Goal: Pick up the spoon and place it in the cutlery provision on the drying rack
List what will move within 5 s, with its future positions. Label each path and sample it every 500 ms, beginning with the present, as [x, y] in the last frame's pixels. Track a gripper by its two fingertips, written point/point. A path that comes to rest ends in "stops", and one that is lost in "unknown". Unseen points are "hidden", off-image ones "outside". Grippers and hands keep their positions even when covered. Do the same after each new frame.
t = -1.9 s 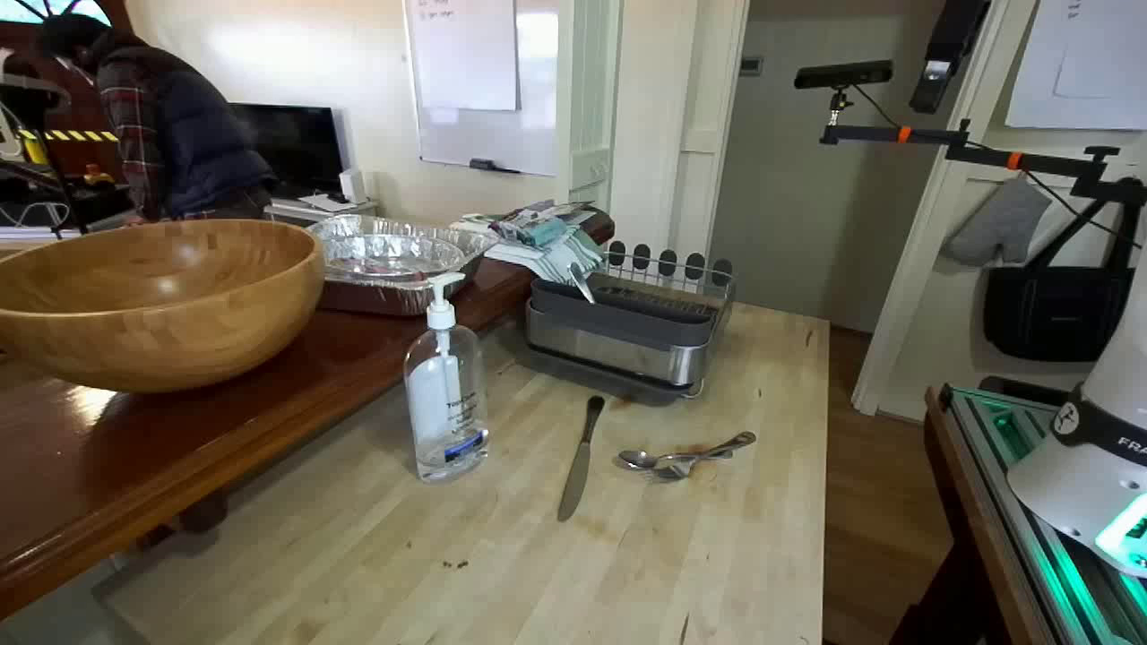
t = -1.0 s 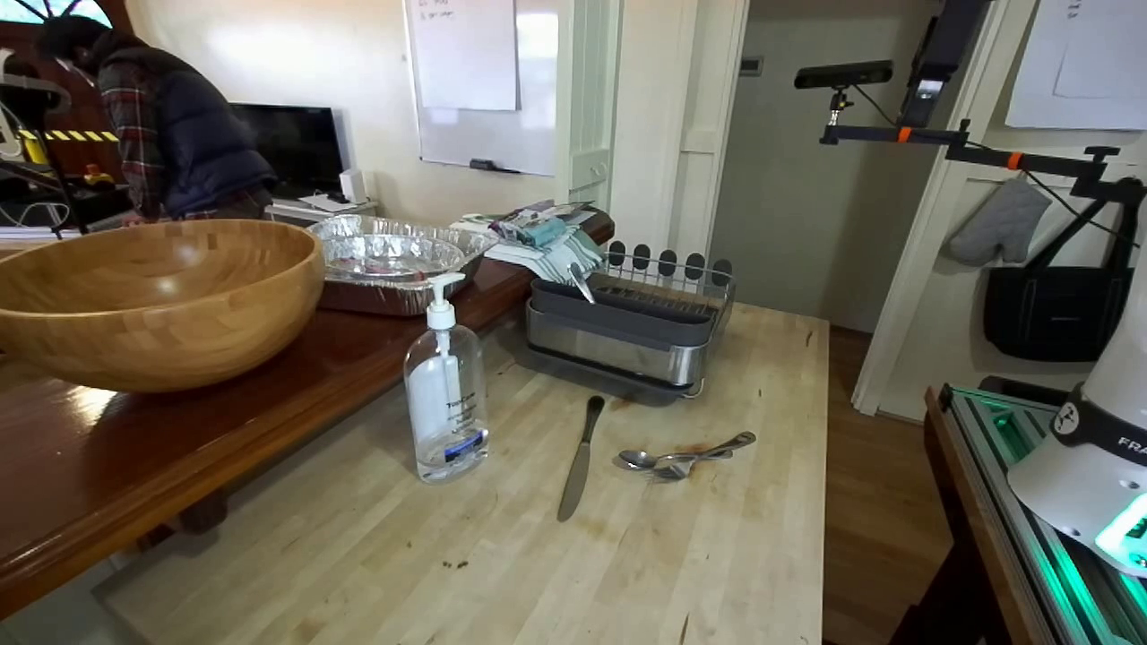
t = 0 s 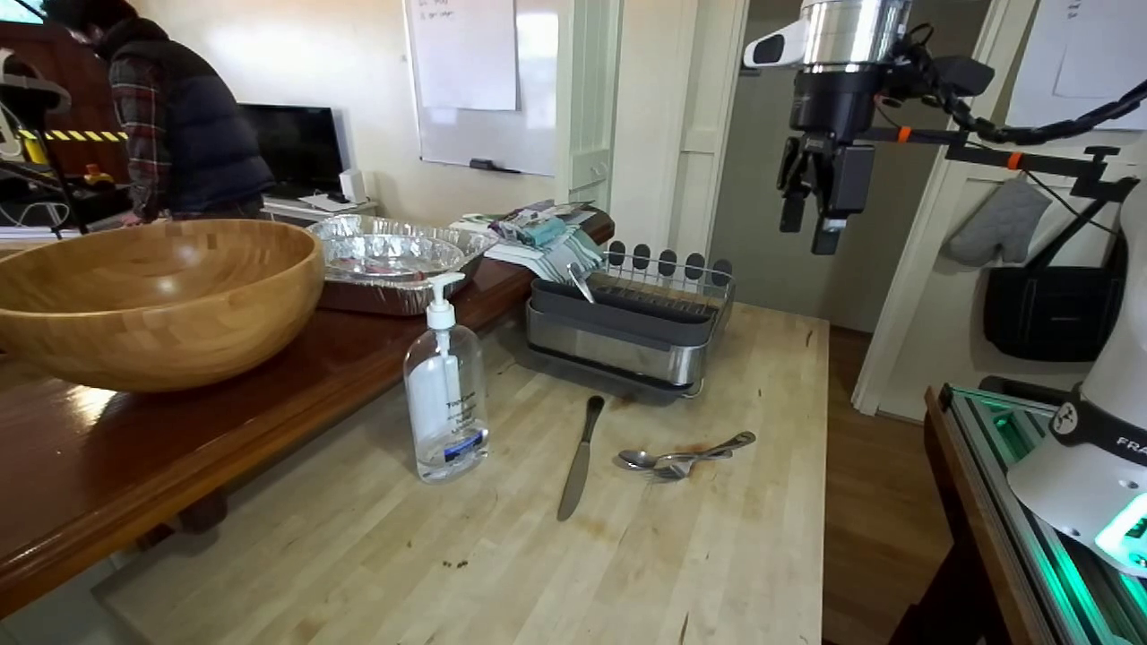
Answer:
gripper: [789, 233]/[820, 254] [780, 245]/[815, 267] [742, 296]/[781, 323] [714, 340]/[756, 369] [701, 367]/[740, 397] [686, 385]/[719, 416] [682, 388]/[712, 420] [685, 381]/[705, 421] [676, 395]/[693, 437] [682, 403]/[694, 447] [688, 405]/[697, 450]

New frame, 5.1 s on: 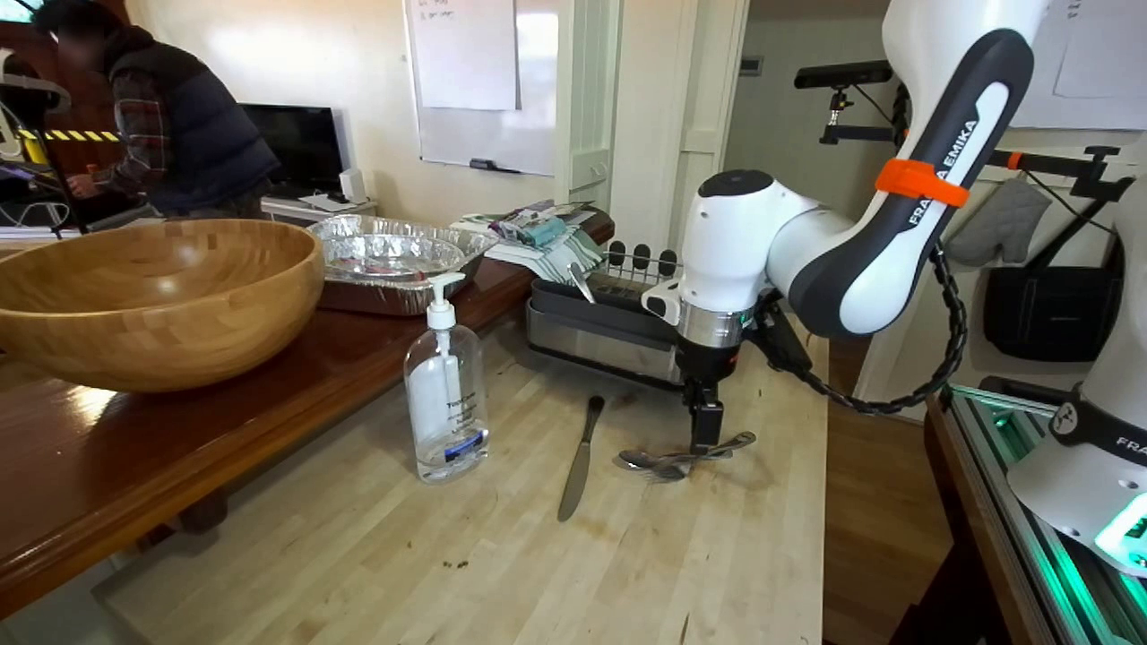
gripper: [688, 406]/[696, 451] [686, 411]/[692, 457] [684, 418]/[688, 460] [680, 426]/[683, 460] [677, 436]/[678, 453] [678, 422]/[681, 461] stops

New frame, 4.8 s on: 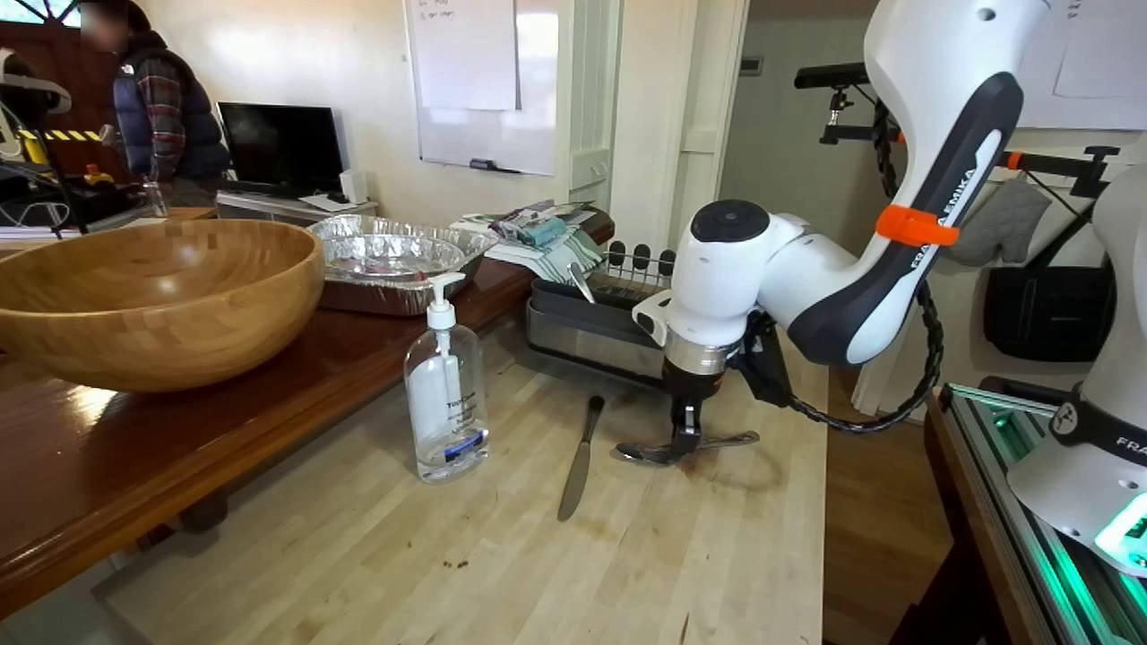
gripper: [676, 417]/[677, 450] [675, 426]/[676, 445] [677, 437]/[677, 439] [673, 445]/[673, 445] [667, 457]/[667, 457] [662, 464]/[662, 464] [656, 472]/[656, 472] [645, 468]/[645, 468] [647, 452]/[647, 452] [653, 454]/[653, 455] [656, 461]/[656, 461]

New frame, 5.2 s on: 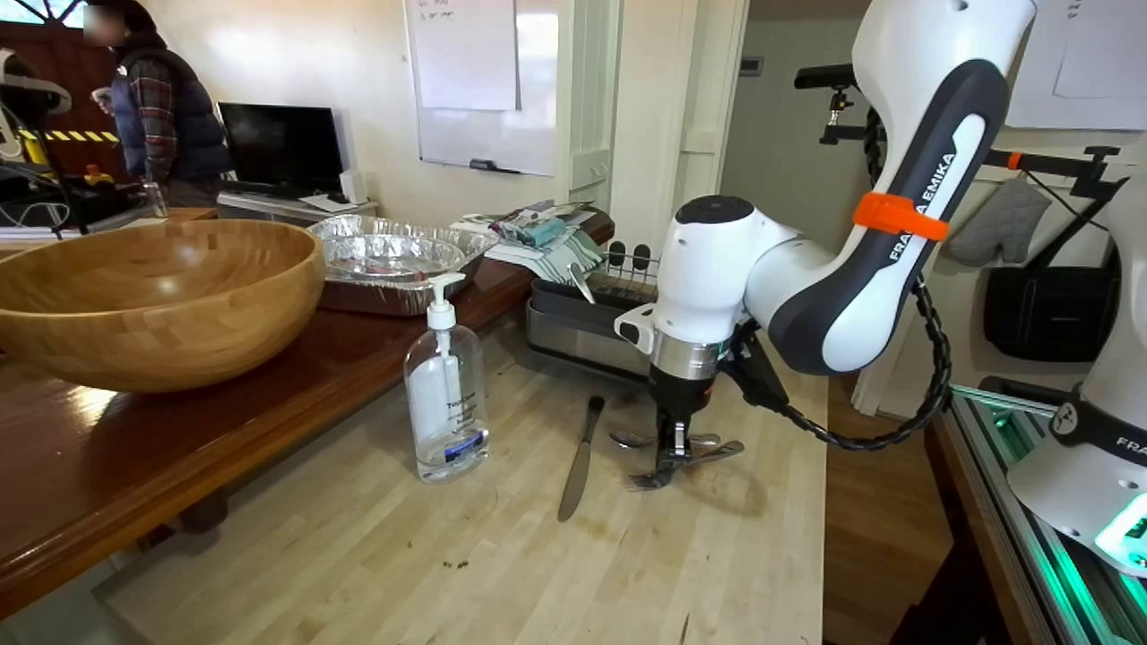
gripper: [662, 464]/[662, 465] [678, 458]/[678, 459] [677, 421]/[678, 443] [677, 409]/[682, 451] [679, 418]/[683, 453] [676, 436]/[677, 445] [673, 436]/[673, 440] [673, 435]/[675, 450] [672, 421]/[676, 459] [669, 440]/[670, 450] [668, 441]/[669, 449]

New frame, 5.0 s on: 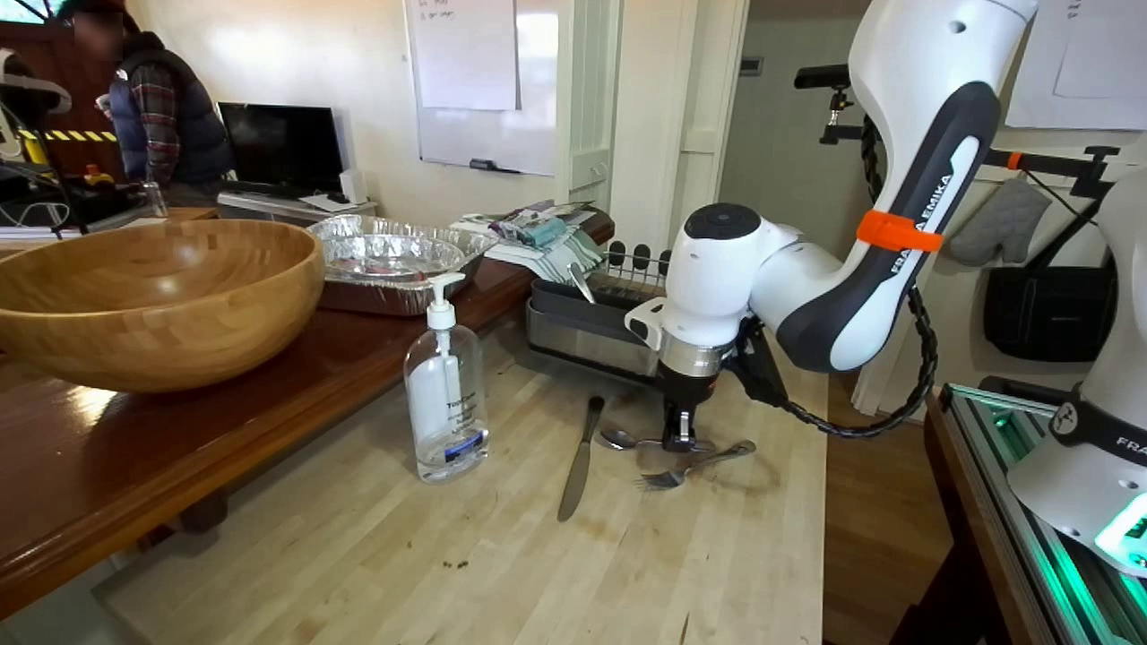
metal spoon: [652, 441] [651, 444] [651, 444] [651, 444] [651, 444] [650, 444] [647, 444] [644, 441] [659, 424] [687, 381] [716, 335]
gripper: [668, 441]/[669, 449] [657, 437]/[658, 444] [652, 417]/[654, 439] [647, 407]/[651, 455] [645, 415]/[648, 461] [641, 439]/[642, 460] [637, 444]/[637, 448] [632, 441]/[632, 445] [643, 425]/[644, 429] [679, 381]/[680, 385] [708, 335]/[710, 339]

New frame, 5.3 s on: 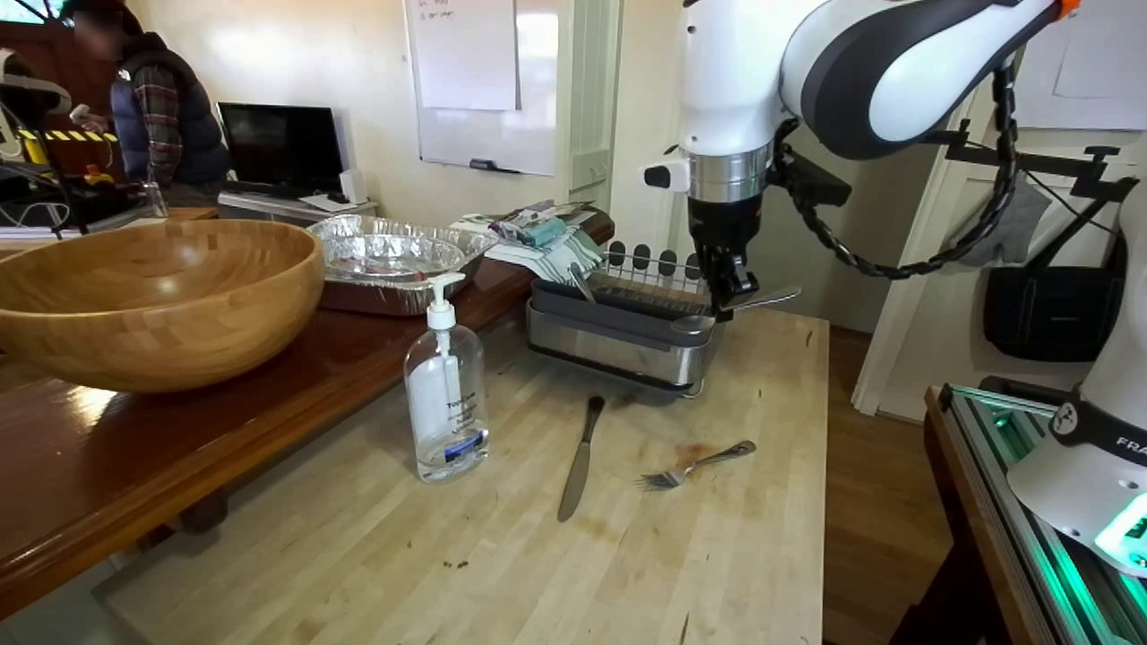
metal spoon: [731, 310] [741, 277] [746, 249] [721, 246] [708, 248] [693, 253] [679, 255] [662, 262] [645, 269] stops
gripper: [719, 313]/[722, 317] [732, 277]/[735, 280] [734, 252]/[737, 254] [712, 256]/[715, 258] [701, 254]/[703, 256] [689, 257]/[692, 259] [674, 261]/[677, 263] [663, 266]/[666, 268] [640, 276]/[642, 278] [636, 281]/[639, 283] [632, 287]/[635, 288]

